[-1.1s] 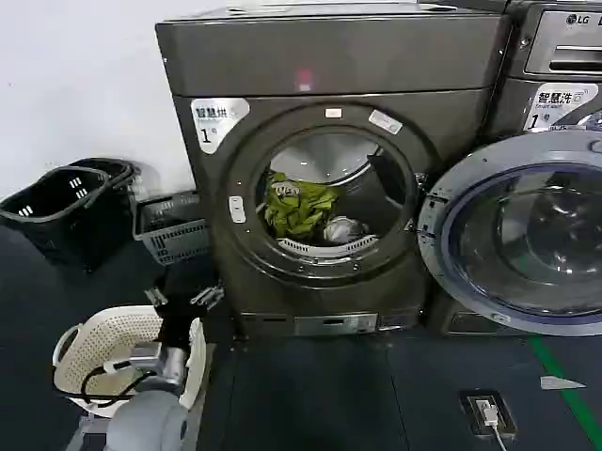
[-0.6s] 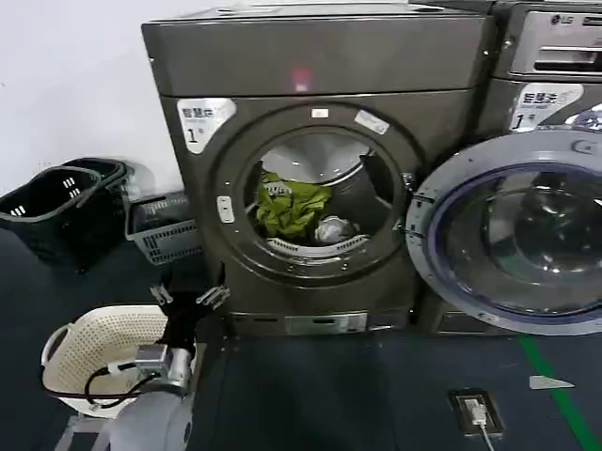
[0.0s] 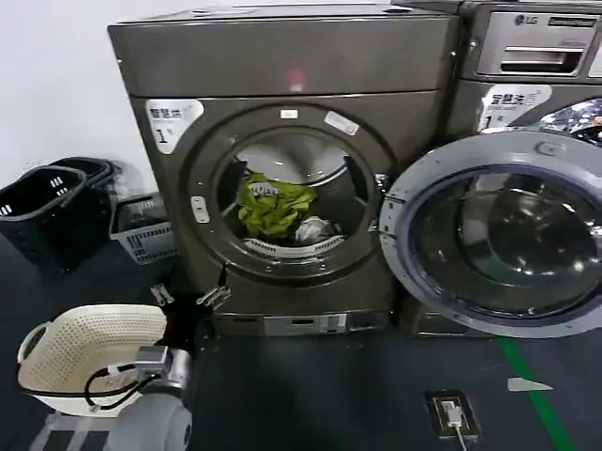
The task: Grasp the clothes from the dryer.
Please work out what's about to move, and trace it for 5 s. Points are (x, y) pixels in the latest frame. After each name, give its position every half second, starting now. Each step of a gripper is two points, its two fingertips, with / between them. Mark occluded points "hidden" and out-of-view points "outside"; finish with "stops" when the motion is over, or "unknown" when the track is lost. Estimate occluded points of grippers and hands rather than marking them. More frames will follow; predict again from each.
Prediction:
white cloth: (315, 231) (295, 231) (285, 231) (277, 233) (274, 243) (272, 257) (272, 265) (271, 271) stops
robot's left gripper: (178, 262)/(218, 262) (181, 260)/(221, 260) (182, 262)/(221, 262) (188, 260)/(228, 262) (190, 256)/(229, 258) (190, 257)/(229, 259) (190, 256)/(229, 258) (209, 248)/(244, 249) (232, 218)/(262, 220) (256, 204)/(281, 214) (287, 232)/(299, 254)

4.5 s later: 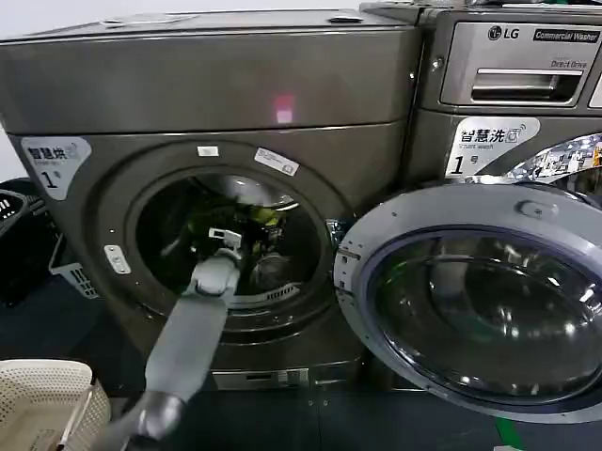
white cloth: (271, 271) (271, 271) (271, 271) (271, 271) (271, 271) (275, 265) (280, 258) (274, 250) (254, 242) (248, 242) (248, 240)
robot's left gripper: (256, 204)/(281, 214) (287, 232)/(299, 254) (277, 251)/(277, 276) (279, 264)/(277, 289) (280, 283)/(280, 283) (279, 287)/(279, 287) (283, 258)/(283, 258) (269, 218)/(269, 218) (234, 207)/(234, 207) (223, 198)/(223, 198) (226, 194)/(226, 194)

